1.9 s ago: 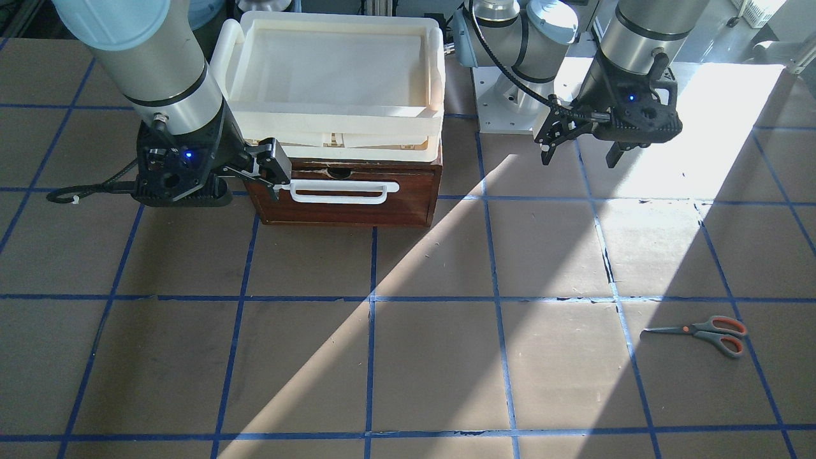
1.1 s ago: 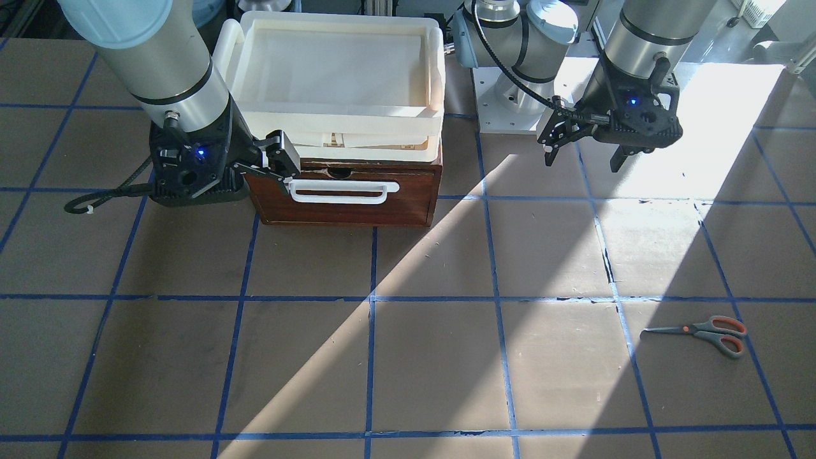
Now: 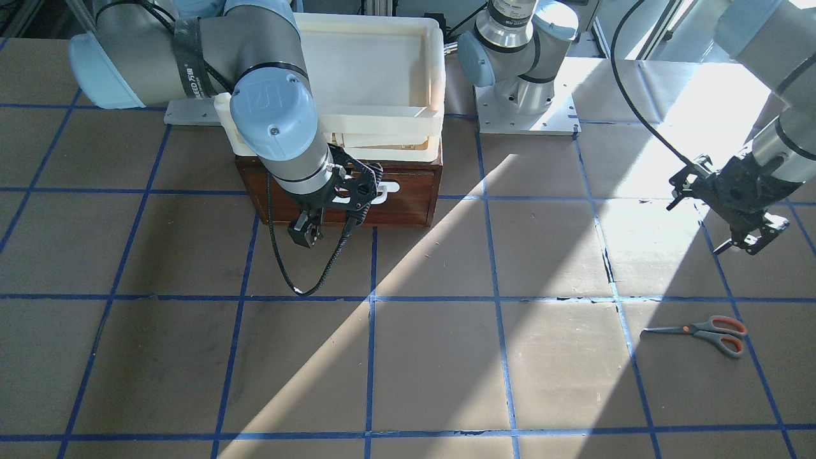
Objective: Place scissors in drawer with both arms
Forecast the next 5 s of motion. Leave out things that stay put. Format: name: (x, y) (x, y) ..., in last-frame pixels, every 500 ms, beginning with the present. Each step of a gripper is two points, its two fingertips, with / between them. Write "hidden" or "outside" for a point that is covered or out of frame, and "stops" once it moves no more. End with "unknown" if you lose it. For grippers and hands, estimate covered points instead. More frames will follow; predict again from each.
robot's left gripper: (711, 248)/(667, 208) (729, 292)/(698, 248) (730, 326)/(708, 282) (715, 343)/(701, 300) (706, 350)/(694, 309) (701, 352)/(689, 311) (696, 347)/(688, 319) (700, 345)/(695, 328) (703, 348)/(699, 330) (701, 351)/(696, 332) (685, 347)/(679, 328)
robot's right gripper: (338, 186)/(317, 232) (329, 202)/(318, 250) (331, 199)/(327, 247) (342, 193)/(337, 241) (341, 189)/(337, 237) (340, 187)/(336, 234) (341, 191)/(337, 238) (342, 196)/(339, 243) (343, 201)/(339, 248) (343, 208)/(340, 256) (344, 217)/(341, 264)

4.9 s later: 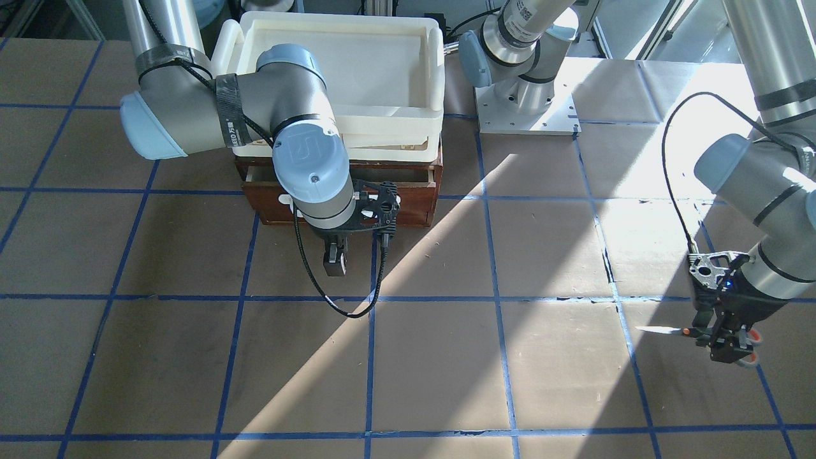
scissors with orange and grey handles: (710, 335) (687, 330) (665, 324) (646, 315) (625, 307) (592, 300) (561, 283) (539, 269) (530, 261) (495, 249) (461, 237)
wooden drawer with white handle: (344, 166) (344, 175) (343, 185) (340, 198) (338, 210) (339, 219) (340, 223) stops
robot's left gripper: (691, 348)/(686, 329) (665, 342)/(659, 323) (642, 332)/(636, 312) (624, 326)/(618, 306) (616, 322)/(611, 302) (582, 311)/(578, 291) (535, 295)/(531, 275) (525, 278)/(522, 258) (516, 271)/(513, 251) (499, 264)/(497, 245) (454, 250)/(452, 231)
robot's right gripper: (344, 214)/(340, 262) (347, 230)/(344, 279) (348, 240)/(344, 289) (337, 254)/(334, 304) (333, 270)/(329, 321) (336, 282)/(331, 335) (338, 289)/(333, 342) (339, 296)/(334, 348) (341, 293)/(333, 347) (328, 266)/(317, 321) (279, 223)/(255, 280)

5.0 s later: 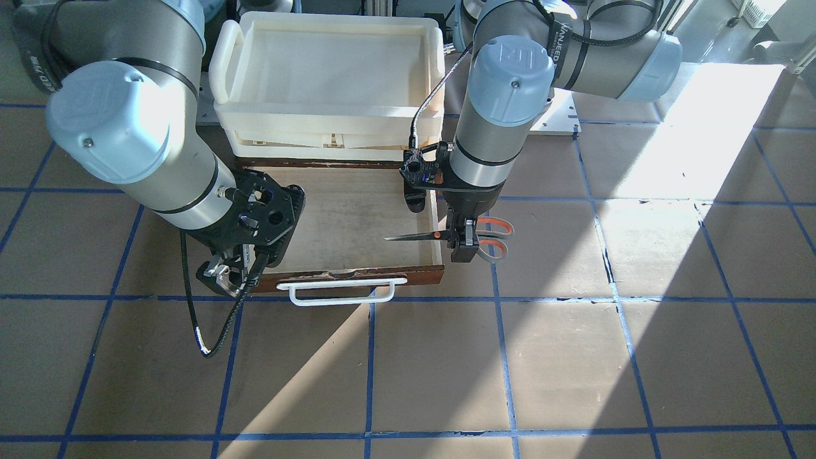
scissors with orange and grey handles: (460, 237) (424, 224) (388, 211) (378, 209) (377, 214) (377, 220) (376, 227) stops
robot's left gripper: (453, 250)/(451, 231) (400, 228)/(398, 210) (377, 220)/(376, 202) (371, 221)/(370, 204) (370, 222)/(370, 204) (372, 224)/(368, 187) (393, 195)/(366, 161) (489, 193)/(431, 166) (568, 194)/(504, 185) (605, 197)/(543, 194) (606, 188)/(546, 186)
robot's right gripper: (279, 222)/(254, 279) (243, 197)/(188, 240) (234, 195)/(165, 215) (224, 195)/(152, 200) (225, 189)/(153, 194) (226, 189)/(154, 194) (226, 189)/(155, 194) stops

